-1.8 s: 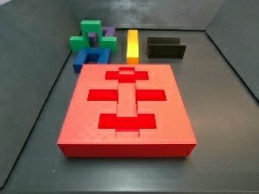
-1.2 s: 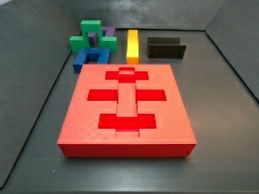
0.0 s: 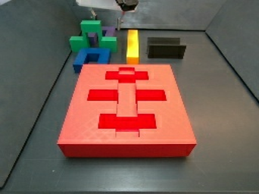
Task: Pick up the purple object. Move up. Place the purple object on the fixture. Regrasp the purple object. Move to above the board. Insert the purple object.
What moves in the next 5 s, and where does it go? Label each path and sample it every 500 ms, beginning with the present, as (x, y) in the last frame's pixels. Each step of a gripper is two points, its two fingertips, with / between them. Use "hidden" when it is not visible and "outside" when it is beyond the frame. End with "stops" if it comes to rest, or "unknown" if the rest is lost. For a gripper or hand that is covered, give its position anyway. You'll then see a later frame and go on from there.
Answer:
purple U-shaped block: (101, 36) (101, 36) (101, 36) (101, 36) (101, 35) (102, 34) (101, 33) (100, 33) (98, 23) (108, 17) (119, 23)
gripper: (118, 29)/(97, 26) (118, 34)/(97, 31) (123, 38)/(102, 35) (120, 40)/(99, 38) (114, 42)/(105, 41) (114, 41)/(105, 40) (114, 42)/(104, 41) (112, 43)/(103, 42) (112, 30)/(102, 29) (122, 23)/(112, 22) (132, 27)/(123, 26)

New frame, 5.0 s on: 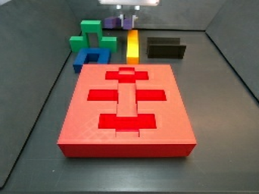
purple U-shaped block: (119, 23) (127, 21) (137, 22) (148, 26) (157, 25) (163, 27) (168, 33) (170, 36) (170, 38) stops
gripper: (132, 27)/(123, 26) (142, 23)/(131, 22) (153, 26)/(142, 25) (165, 28)/(153, 29) (175, 25)/(163, 26) (181, 25)/(168, 26) (186, 31)/(174, 32) (189, 36)/(177, 37) (196, 36)/(169, 37) (197, 32)/(171, 34) (198, 31)/(171, 32)

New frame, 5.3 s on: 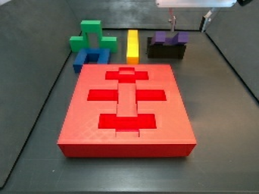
gripper: (201, 30)/(174, 30) (204, 29)/(176, 29) (207, 29)/(179, 30) (204, 29)/(176, 29) (202, 32)/(175, 32) (197, 37)/(171, 37) (193, 40)/(167, 41) (193, 39)/(168, 39) (186, 38)/(174, 38) (183, 37)/(172, 37) (183, 37)/(172, 37)

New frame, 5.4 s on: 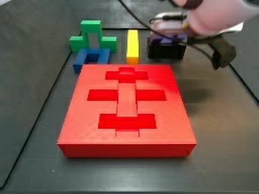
purple U-shaped block: (168, 36) (173, 0) hidden hidden hidden hidden hidden (117, 1) (131, 15) (134, 32) (136, 55)
gripper: (185, 35)/(173, 35) outside outside outside outside outside outside outside outside (165, 16)/(143, 17) (169, 36)/(145, 38)

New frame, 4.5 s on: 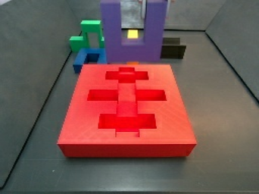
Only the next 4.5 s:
purple U-shaped block: (134, 32) (136, 55) (141, 58) (143, 75) (136, 84) (131, 91) (124, 97) (122, 100) (125, 102) (127, 107)
gripper: (165, 16)/(143, 17) (169, 36)/(145, 38) (177, 44)/(151, 45) (181, 62)/(154, 62) (171, 71)/(146, 72) (171, 78)/(145, 79) (155, 85)/(131, 87) (156, 86)/(133, 88) (163, 88)/(139, 89) (158, 93)/(135, 94)

